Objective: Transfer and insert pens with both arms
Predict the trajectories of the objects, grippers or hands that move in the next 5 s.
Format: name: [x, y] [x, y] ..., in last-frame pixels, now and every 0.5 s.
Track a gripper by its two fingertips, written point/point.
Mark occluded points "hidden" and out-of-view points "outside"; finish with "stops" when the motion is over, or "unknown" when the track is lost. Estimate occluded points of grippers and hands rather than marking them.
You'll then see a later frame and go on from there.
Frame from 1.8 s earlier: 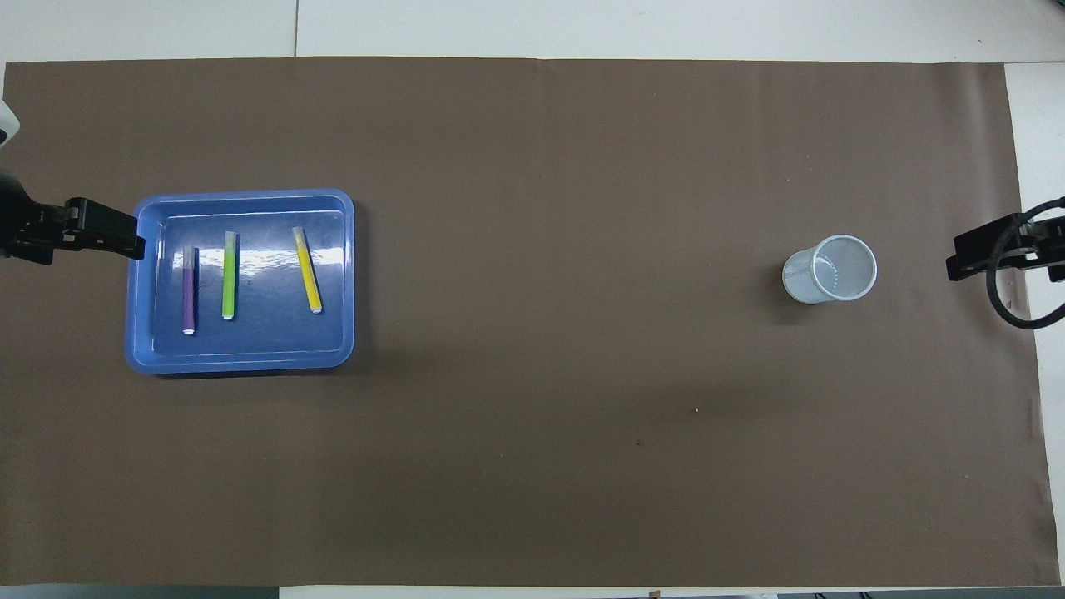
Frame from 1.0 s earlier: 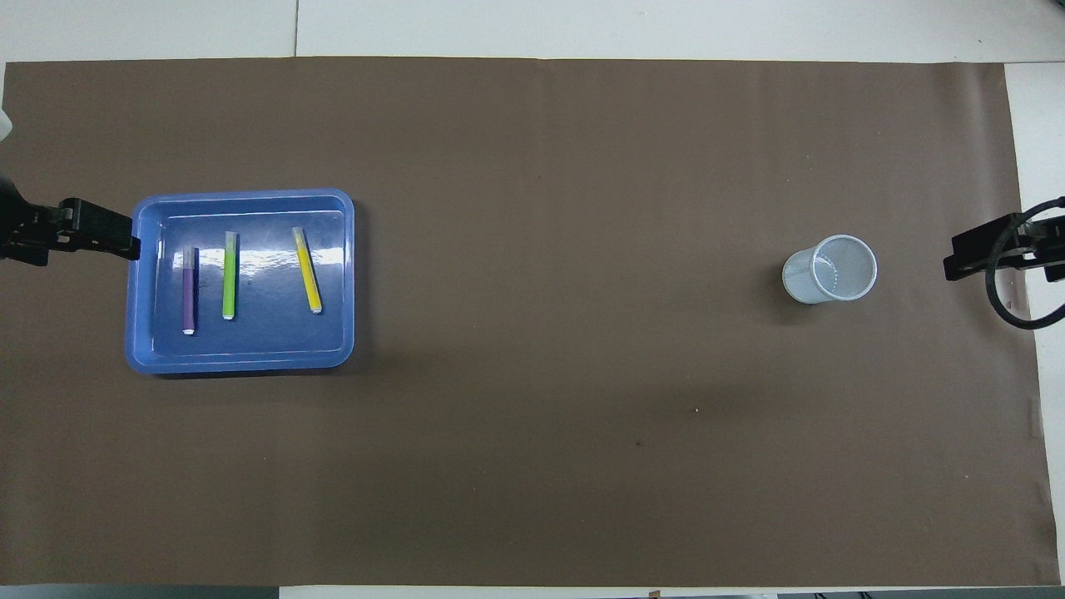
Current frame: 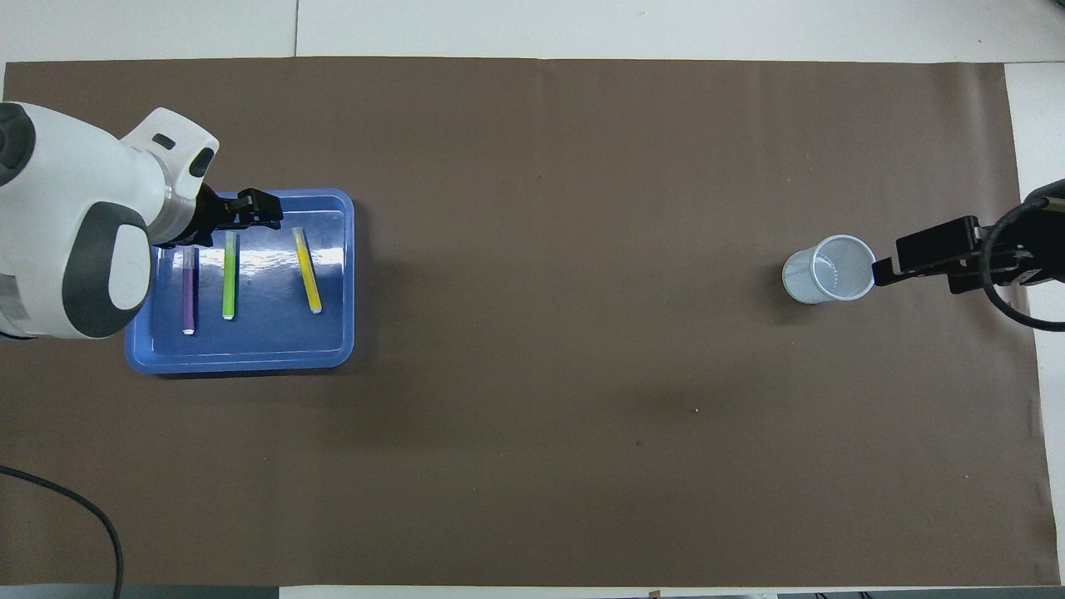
yellow pen: [308, 270] [308, 270] [308, 270] [295, 271] [277, 270] [354, 258] [480, 257] [559, 278] [575, 291] [588, 289] [607, 282]
robot's left gripper: [286, 222]/[226, 239] [309, 245]/[257, 259] [313, 261]/[281, 269] [299, 263]/[289, 265] [281, 251]/[270, 258] [384, 239]/[377, 250] [499, 236]/[496, 249] [550, 269]/[547, 282] [563, 279]/[560, 292] [558, 272]/[554, 285] [560, 267]/[550, 297]
robot's right gripper: [946, 287]/[875, 279] [907, 295]/[847, 284] [875, 316]/[829, 295] [828, 321]/[793, 279] [737, 318]/[701, 276] [665, 318]/[633, 279] [623, 312]/[592, 271] [613, 310]/[580, 272] [607, 306]/[580, 275] [595, 298]/[587, 289] [593, 293]/[585, 285]

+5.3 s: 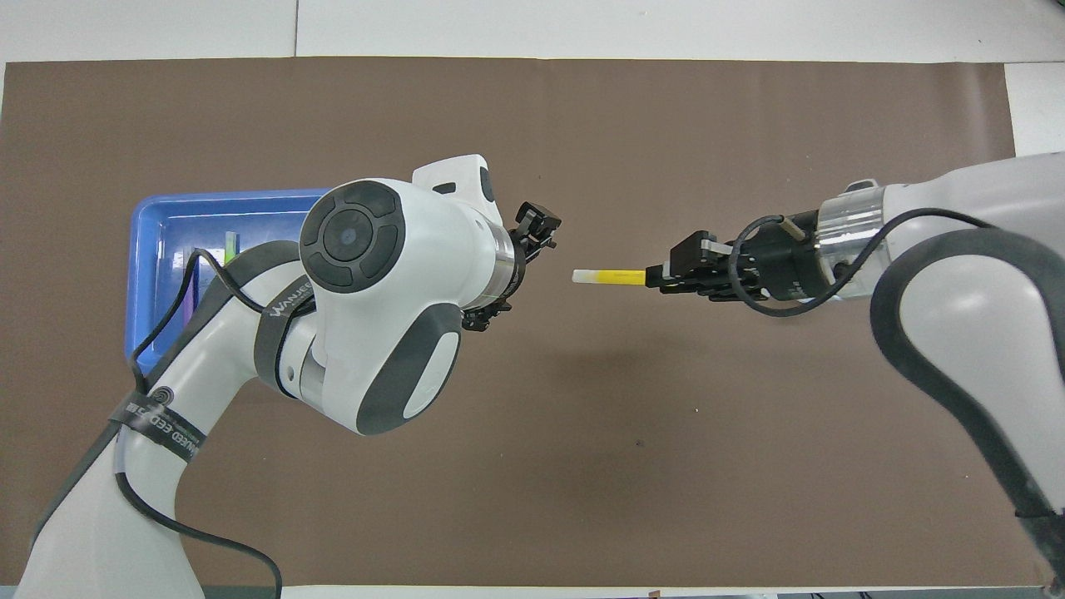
yellow pen: [619, 278] [806, 252] [870, 240] [853, 243] [844, 264] [838, 256] [840, 257] hidden hidden hidden hidden
green pen: [230, 275] hidden hidden [230, 275] [230, 275] [227, 277] [247, 270] [356, 244] [481, 224] [553, 243] [565, 253]
robot's left gripper: [545, 241]/[507, 298] [455, 229]/[399, 262] [334, 243]/[275, 249] [253, 262]/[197, 253] [251, 275]/[214, 268] [232, 273]/[222, 272] [244, 258]/[233, 262] [363, 228]/[356, 239] [481, 207]/[479, 221] [544, 233]/[543, 247] [556, 242]/[554, 255]
robot's right gripper: [655, 285]/[645, 279] [849, 246]/[835, 251] [915, 218]/[901, 229] [878, 251]/[866, 261] [875, 259]/[863, 269] [896, 240]/[849, 279] [813, 245]/[766, 265] [720, 254]/[684, 227] [638, 272]/[610, 228] [613, 269]/[591, 231] [596, 267]/[579, 240]

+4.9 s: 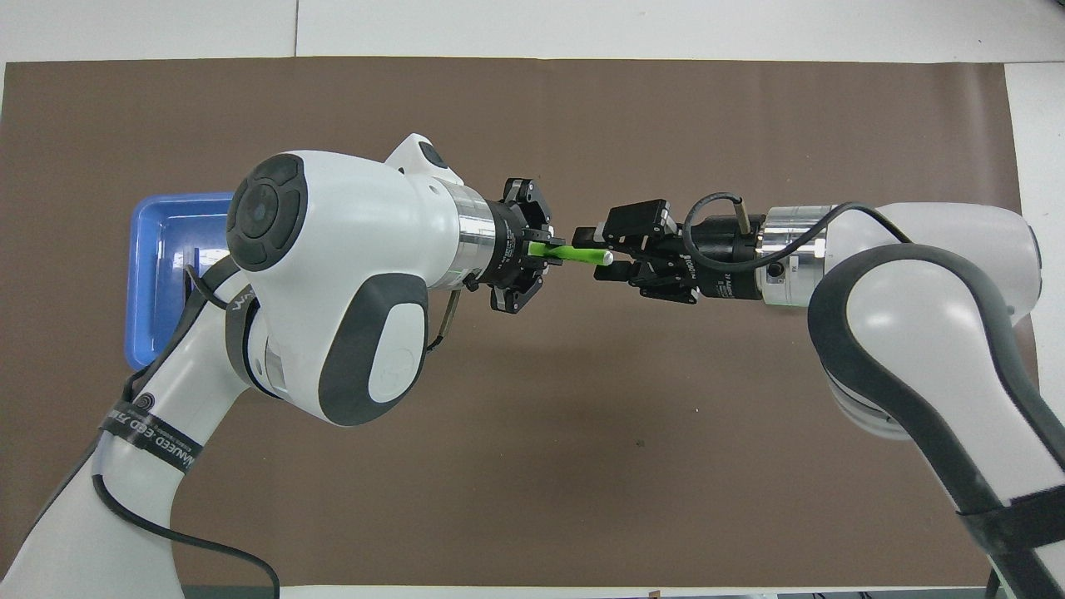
green pen: [566, 253] [564, 251] [564, 251] [657, 255] [841, 255] [847, 257] [854, 259] [843, 257] [846, 253] [847, 253] hidden
purple pen: [188, 291] [188, 291] [188, 291] hidden hidden hidden [188, 291] [194, 291] [244, 290] [345, 262] [440, 255]
robot's left gripper: [556, 242]/[554, 255] [553, 239]/[552, 253] [538, 224]/[526, 264] [456, 195]/[413, 251] [303, 227]/[245, 245] [208, 265]/[150, 263] [217, 280]/[164, 278] [200, 284]/[190, 283] [242, 277]/[232, 280] [341, 239]/[333, 248] [443, 214]/[439, 226]
robot's right gripper: [596, 268]/[579, 240] [591, 263]/[586, 254] [600, 259]/[594, 251] [751, 259]/[742, 256] [911, 241]/[901, 248] [908, 230]/[898, 239] [892, 250]/[883, 259] [909, 230]/[868, 268] [837, 238]/[790, 266] [740, 259]/[695, 241] [659, 265]/[624, 226]

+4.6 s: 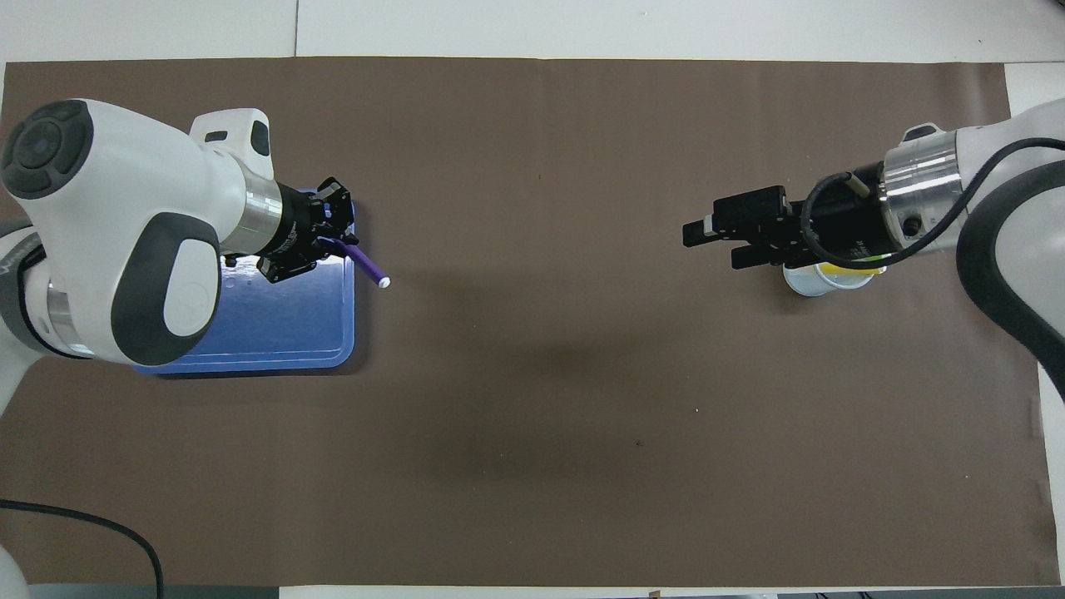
purple pen: [358, 258] [451, 254] [544, 250] [565, 254] [569, 260] [582, 263] [658, 267] [814, 259] [857, 255] [851, 267] [847, 275]
robot's left gripper: [352, 237]/[345, 246] [454, 215]/[450, 227] [535, 226]/[532, 239] [554, 239]/[551, 253] [552, 244]/[548, 257] [555, 244]/[548, 266] [482, 228]/[435, 280] [350, 240]/[290, 265] [222, 259]/[152, 267] [138, 255]/[54, 260] [143, 282]/[61, 281]
robot's right gripper: [730, 259]/[686, 237] [652, 267]/[618, 226] [598, 285]/[567, 239] [597, 280]/[574, 245] [591, 278]/[581, 265] [590, 274]/[584, 265] [692, 281]/[684, 276] [869, 261]/[857, 267] [888, 252]/[877, 261] [892, 269]/[881, 278] [920, 252]/[880, 287]

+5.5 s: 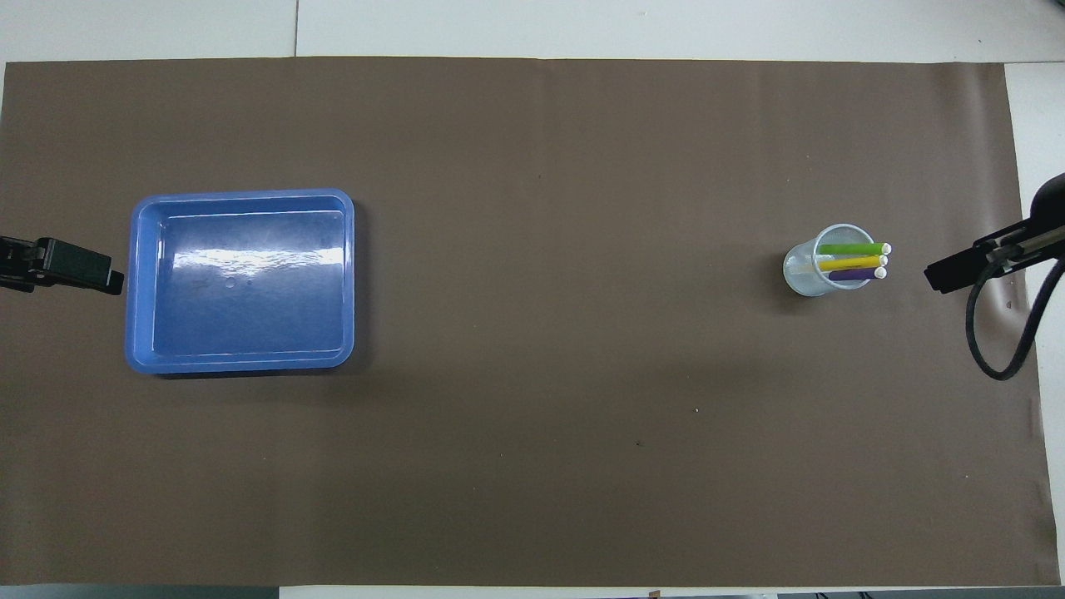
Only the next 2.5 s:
robot's right gripper: [1017, 244]/[933, 278] [1045, 264]/[951, 283] [1056, 266]/[962, 281] [1056, 267]/[962, 279] [1057, 267]/[962, 279] [1046, 264]/[955, 275]

